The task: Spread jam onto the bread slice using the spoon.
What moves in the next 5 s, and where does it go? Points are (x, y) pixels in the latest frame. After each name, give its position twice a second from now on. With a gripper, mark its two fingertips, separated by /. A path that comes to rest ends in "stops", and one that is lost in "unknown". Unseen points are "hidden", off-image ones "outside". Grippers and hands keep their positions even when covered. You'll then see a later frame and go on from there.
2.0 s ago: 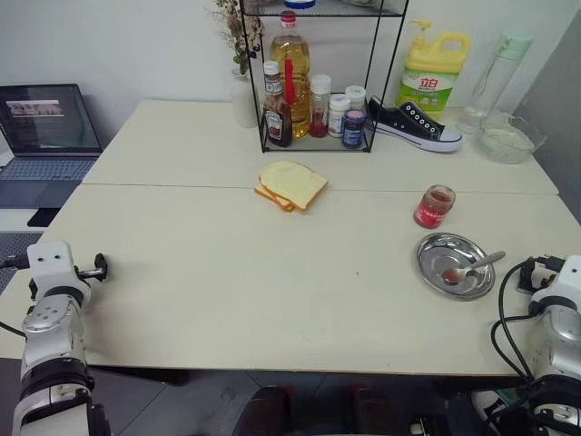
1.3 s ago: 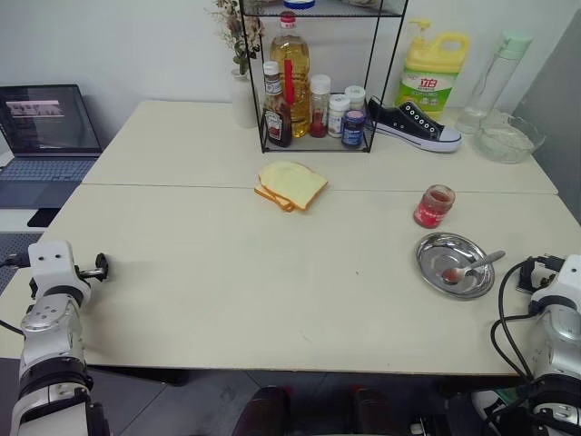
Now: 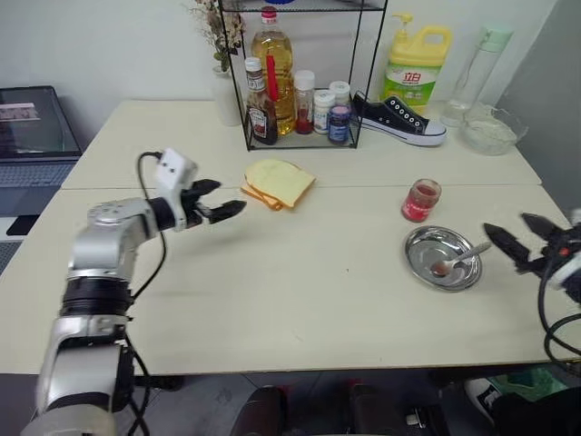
bread slice: (281, 181) (286, 178) (286, 178) (285, 176) (281, 165) (311, 240) (319, 274) (325, 273) (325, 272) (326, 272) (318, 272)
round steel plate: (443, 258) (447, 258) (447, 258) (446, 257) (446, 257) (441, 256) (450, 259) (451, 259) (451, 259) (455, 260) (445, 255)
left gripper: (221, 183)/(247, 203) (262, 187)/(282, 206) (278, 192)/(298, 214) (286, 188)/(295, 198) (279, 167)/(282, 171) (299, 252)/(299, 256) (300, 276)/(300, 283) (307, 280)/(306, 286) (298, 257)/(298, 277) (295, 211)/(304, 251) (365, 213)/(374, 254)
right gripper: (483, 224)/(520, 213) (420, 232)/(454, 220) (408, 232)/(440, 221) (408, 229)/(441, 219) (381, 248)/(409, 231) (383, 253)/(409, 234) (389, 256)/(414, 236) (393, 255)/(418, 236) (415, 253)/(441, 238) (463, 249)/(486, 241) (497, 247)/(495, 240)

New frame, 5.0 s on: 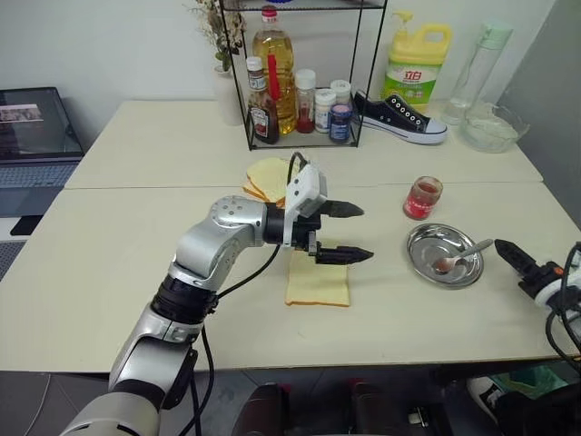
metal spoon: (459, 257) (458, 257) (458, 257) (461, 250) (460, 250) (457, 254) (456, 253) (459, 252) (472, 178) (452, 167) (447, 163)
left gripper: (365, 213)/(374, 254) (352, 220)/(361, 260) (337, 229)/(349, 267) (336, 227)/(349, 265) (336, 226)/(349, 264) (334, 226)/(346, 264) (332, 226)/(344, 264) (325, 223)/(337, 261) (318, 194)/(332, 233) (323, 188)/(340, 226) (324, 187)/(340, 225)
right gripper: (497, 247)/(495, 240) (478, 239)/(473, 226) (469, 244)/(464, 233) (478, 237)/(474, 226) (478, 236)/(473, 225) (473, 243)/(470, 233) (474, 241)/(472, 229) (478, 234)/(476, 223) (504, 157)/(505, 146) (476, 142)/(477, 130) (461, 138)/(461, 127)

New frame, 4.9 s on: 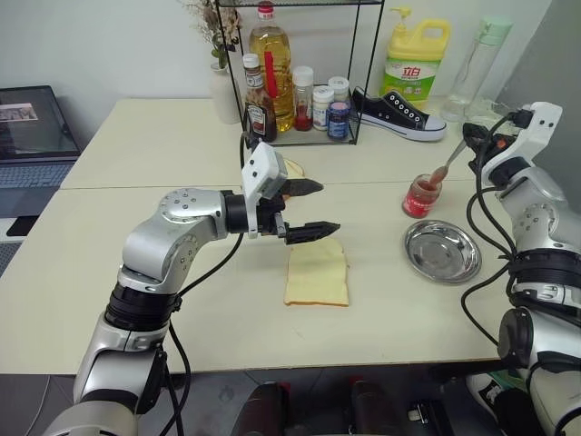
metal spoon: (448, 163) (441, 165) (440, 179) (443, 177) (443, 173) (448, 170) (441, 160) (375, 170) (328, 223) (316, 251) (310, 261)
left gripper: (324, 187)/(340, 225) (323, 187)/(340, 225) (322, 189)/(340, 227) (322, 190)/(340, 228) (322, 190)/(340, 228) (322, 190)/(340, 228) (313, 197)/(330, 234) (267, 228)/(284, 262) (253, 263)/(272, 297) stops
right gripper: (465, 137)/(465, 125) (445, 142)/(445, 132) (451, 156)/(452, 145) (459, 155)/(460, 143) (462, 152)/(464, 141) (474, 149)/(476, 137) (473, 142)/(476, 130) (398, 139)/(397, 127) (326, 191)/(324, 182) (298, 227)/(299, 221) (288, 240)/(290, 234)

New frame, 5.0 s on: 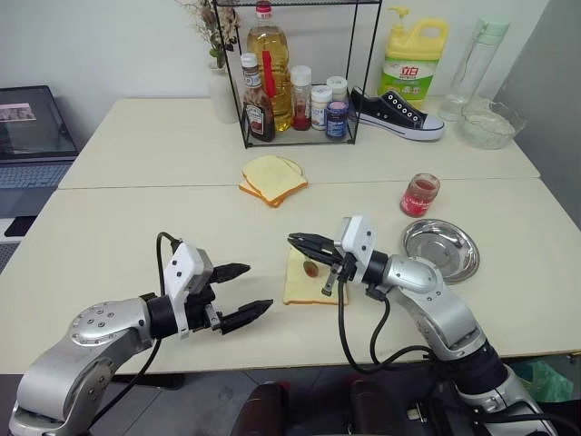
metal spoon: (310, 261) (314, 259) (320, 255) (322, 237) (340, 235) (328, 247) (324, 254) (336, 243) (330, 258) (324, 263) (318, 261)
left gripper: (251, 267)/(273, 301) (251, 262)/(274, 295) (254, 258)/(276, 292) (254, 257)/(277, 292) (255, 260)/(277, 294) (256, 262)/(277, 297) (257, 261)/(278, 295) stops
right gripper: (288, 240)/(290, 234) (290, 241)/(290, 235) (292, 235)/(294, 230) (308, 212)/(307, 206) (351, 211)/(349, 201) (345, 221)/(341, 210) (338, 229)/(333, 217) (350, 219)/(347, 207) (342, 233)/(338, 221) (335, 236)/(330, 224) (327, 234)/(322, 221)

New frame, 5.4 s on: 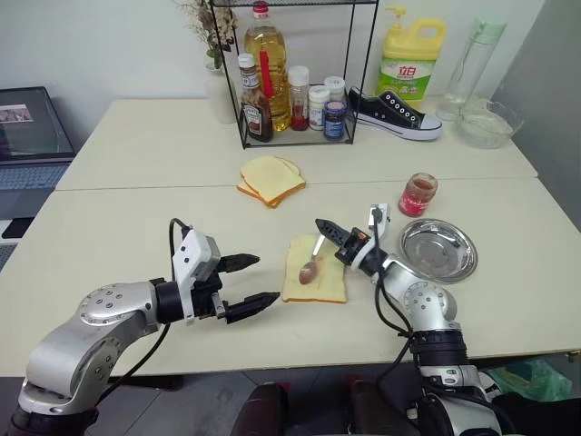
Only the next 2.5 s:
metal spoon: (313, 260) (331, 232) (386, 197) (422, 208) (451, 231) (462, 239)
left gripper: (261, 259)/(281, 293) (263, 257)/(283, 292) (285, 211)/(303, 252) (322, 207)/(335, 249) (360, 215)/(369, 259) (376, 220)/(383, 263)
right gripper: (320, 232)/(316, 219) (342, 206)/(339, 194) (404, 166)/(402, 152) (445, 181)/(444, 169) (477, 211)/(480, 201) (488, 223)/(493, 213)

